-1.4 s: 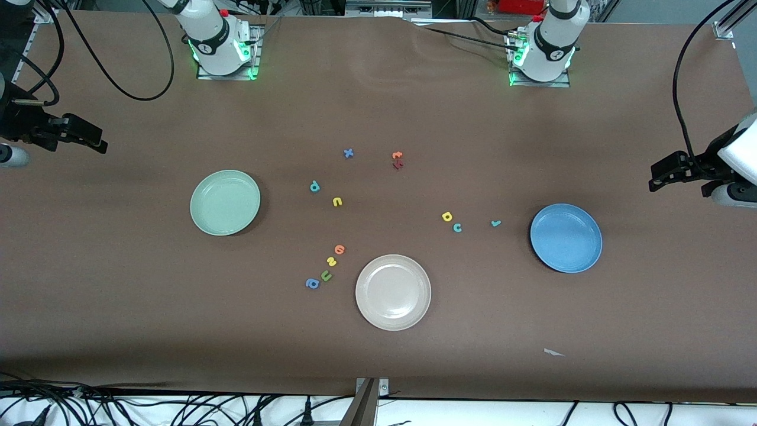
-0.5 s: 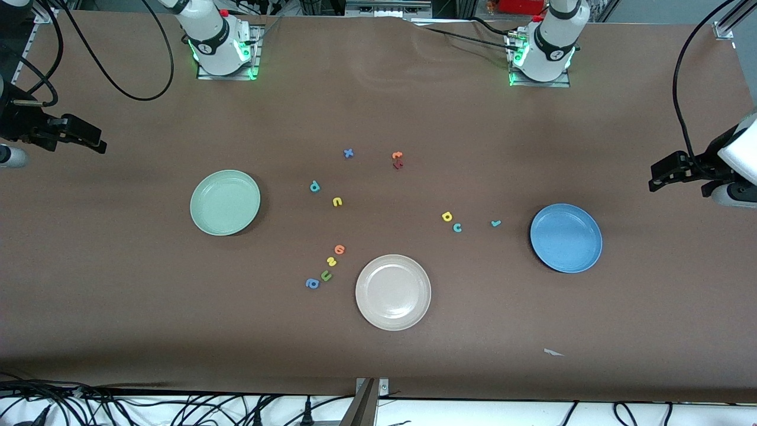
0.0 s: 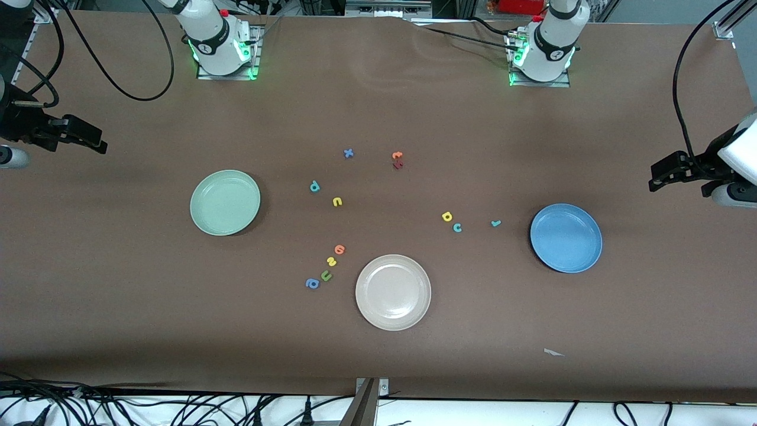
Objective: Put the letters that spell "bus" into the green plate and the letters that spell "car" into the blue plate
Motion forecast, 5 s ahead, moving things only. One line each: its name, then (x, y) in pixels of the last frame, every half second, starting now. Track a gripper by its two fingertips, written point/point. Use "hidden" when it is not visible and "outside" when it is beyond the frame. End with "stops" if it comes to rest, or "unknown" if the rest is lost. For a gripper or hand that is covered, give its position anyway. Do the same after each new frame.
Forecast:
robot's left gripper: (653, 185)/(703, 189) (652, 186)/(702, 190) (652, 186)/(702, 190) (652, 186)/(702, 190) (651, 186)/(701, 190) (651, 186)/(701, 190) (651, 187)/(701, 191) (636, 190)/(684, 194) (535, 216)/(574, 220) (483, 216)/(516, 221) (484, 210)/(514, 219)
robot's right gripper: (59, 148)/(104, 150) (59, 148)/(104, 150) (59, 148)/(104, 150) (58, 149)/(104, 152) (57, 150)/(103, 153) (59, 151)/(105, 153) (65, 155)/(110, 158) (65, 155)/(110, 158) (105, 162)/(148, 170) (205, 192)/(238, 211) (273, 210)/(297, 234)

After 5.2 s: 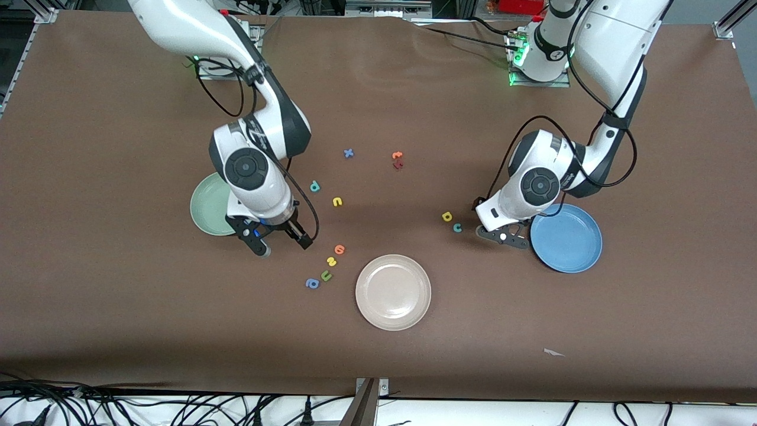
yellow letter s: (331, 262) hidden hidden hidden hidden hidden hidden hidden hidden (237, 193) (237, 193)
robot's right gripper: (281, 219)/(303, 243) (300, 242)/(318, 266) (325, 249)/(340, 271) (327, 254)/(338, 270) (330, 258)/(335, 266) (303, 244)/(309, 251) (247, 211)/(255, 216) (230, 189)/(239, 194) (228, 185)/(252, 199) (287, 178)/(315, 193) (320, 189)/(350, 193)

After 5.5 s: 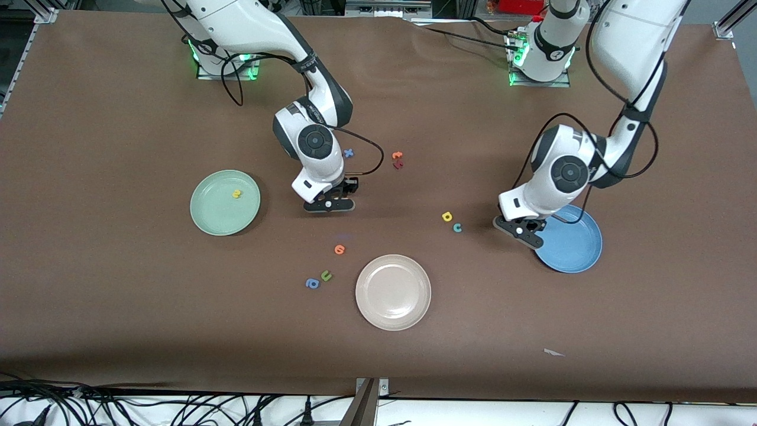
teal letter c: (457, 227) (457, 227) (457, 227) (457, 227) hidden hidden hidden hidden hidden hidden (577, 243)
robot's left gripper: (514, 218)/(517, 220) (567, 217)/(571, 219) (564, 219)/(585, 223) (488, 216)/(519, 210) (452, 228)/(481, 219) (447, 226)/(470, 219) (452, 226)/(464, 223) (456, 228)/(464, 225) (491, 230)/(500, 229) (567, 232)/(577, 233) (522, 231)/(549, 227)
robot's right gripper: (326, 195)/(344, 194) (329, 200)/(343, 198) (333, 202)/(340, 201) (312, 208)/(321, 208) (239, 211)/(248, 210) (204, 207)/(219, 206) (220, 200)/(252, 202) (270, 184)/(300, 188) (285, 182)/(313, 186) (298, 182)/(322, 186) (304, 185)/(323, 188)

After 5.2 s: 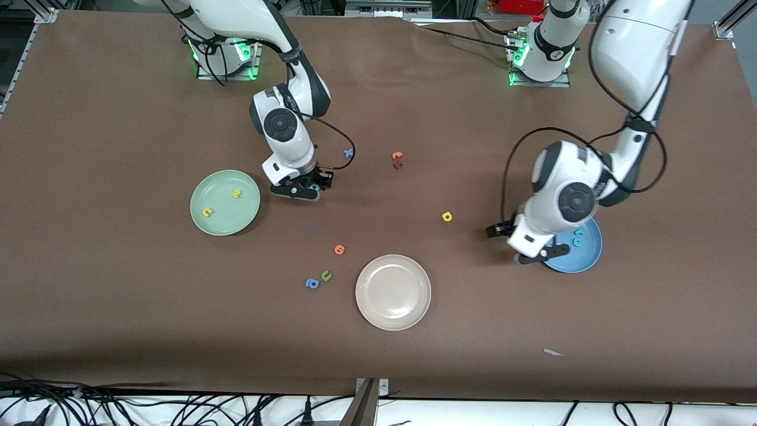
teal letter b: (315, 186) (315, 186) hidden hidden hidden hidden (226, 204) stops
robot's left gripper: (497, 230)/(528, 223) (449, 231)/(475, 217) (439, 227)/(462, 213) (440, 221)/(459, 210) (441, 218)/(456, 210) (445, 216)/(453, 212) (459, 221)/(466, 217) (520, 229)/(530, 227) (564, 235)/(585, 237) (555, 237)/(591, 240) (603, 194)/(645, 195)
robot's right gripper: (304, 185)/(323, 188) (309, 186)/(319, 188) (269, 190)/(280, 191) (225, 199)/(235, 200) (208, 200)/(229, 202) (208, 185)/(241, 185) (179, 192)/(218, 192) (130, 181)/(173, 179) (97, 160)/(141, 160) (66, 143)/(114, 146) (60, 141)/(105, 145)

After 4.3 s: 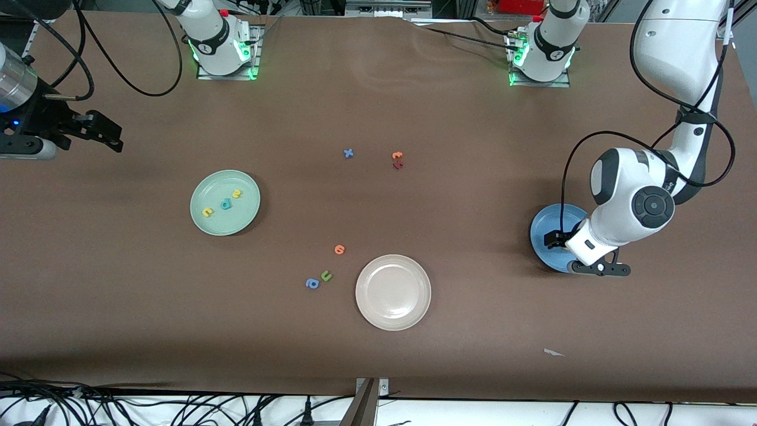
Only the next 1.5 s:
robot's left gripper: (554, 242)/(587, 244) (575, 213)/(614, 216) (628, 183)/(675, 184) (628, 183)/(677, 185)
robot's right gripper: (71, 146)/(119, 148) (60, 142)/(107, 146) stops

